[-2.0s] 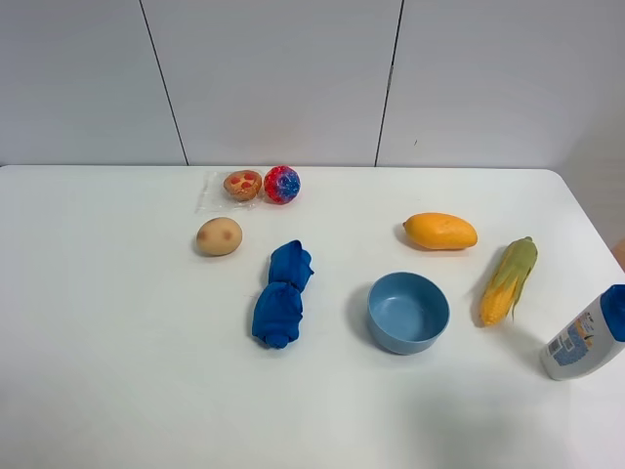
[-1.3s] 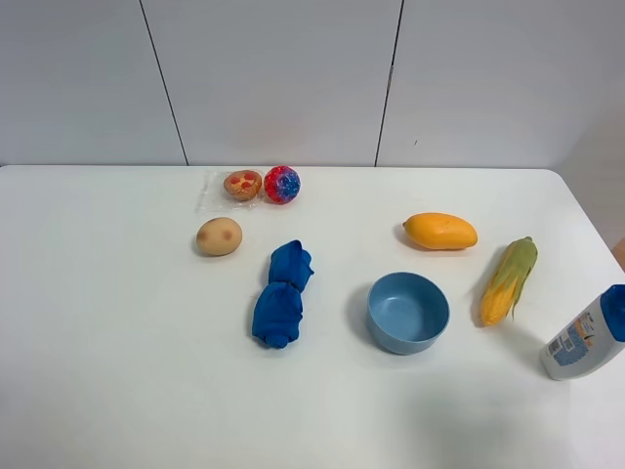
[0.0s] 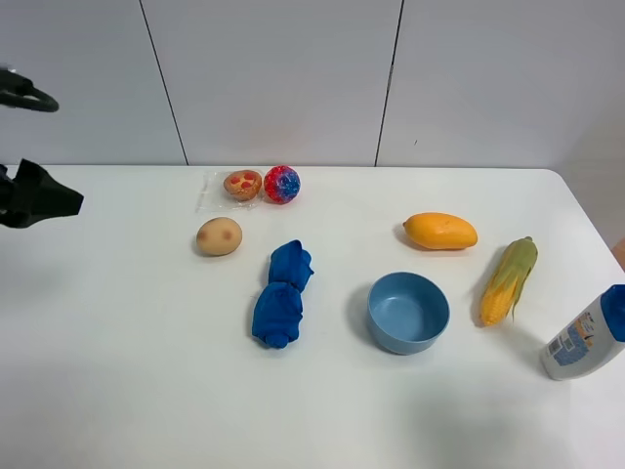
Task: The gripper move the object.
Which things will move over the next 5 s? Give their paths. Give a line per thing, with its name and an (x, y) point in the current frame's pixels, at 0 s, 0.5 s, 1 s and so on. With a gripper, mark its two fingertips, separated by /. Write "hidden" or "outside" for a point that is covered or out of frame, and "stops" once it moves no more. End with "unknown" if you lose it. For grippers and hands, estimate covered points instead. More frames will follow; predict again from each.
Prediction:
plastic-wrapped fruit tart: (241, 186) (241, 186) (241, 186) (241, 186) (241, 186) (241, 186) (241, 186) (241, 186) (242, 185) (243, 184) (246, 169)
black robot gripper: (83, 196)/(79, 213) (126, 175)/(120, 190) (188, 172)/(183, 185) (217, 148)/(213, 161) (230, 158)/(226, 170) (246, 186)/(243, 198) (256, 176)/(260, 190) (257, 179)/(264, 198) (256, 179)/(263, 201) (255, 179)/(263, 205) (256, 166)/(259, 188)

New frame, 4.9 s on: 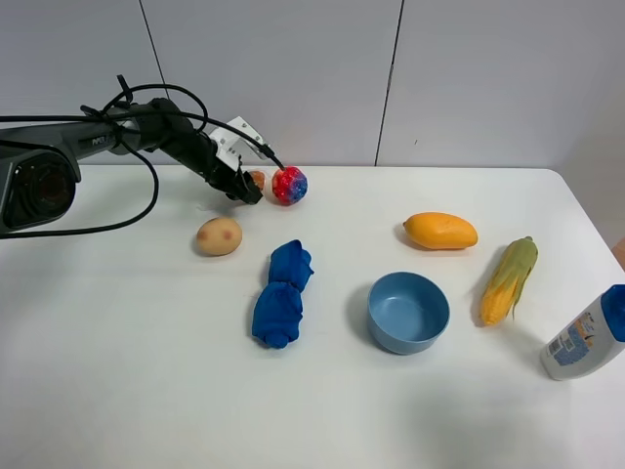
plastic-wrapped fruit tart: (245, 184) (251, 122) (329, 99) (383, 137) (381, 196) (373, 213) (364, 229) (362, 233) stops
multicolored ball: (289, 186) (309, 184) (312, 186) (306, 191) (304, 195) stops
black robot gripper: (254, 181)/(257, 202) (262, 118)/(266, 145) (347, 93)/(347, 127) (401, 133)/(401, 170) (396, 197)/(398, 231) (395, 212)/(393, 240) (394, 226)/(388, 249) (370, 164)/(363, 184) (339, 78)/(331, 96) (319, 23)/(311, 39) outside

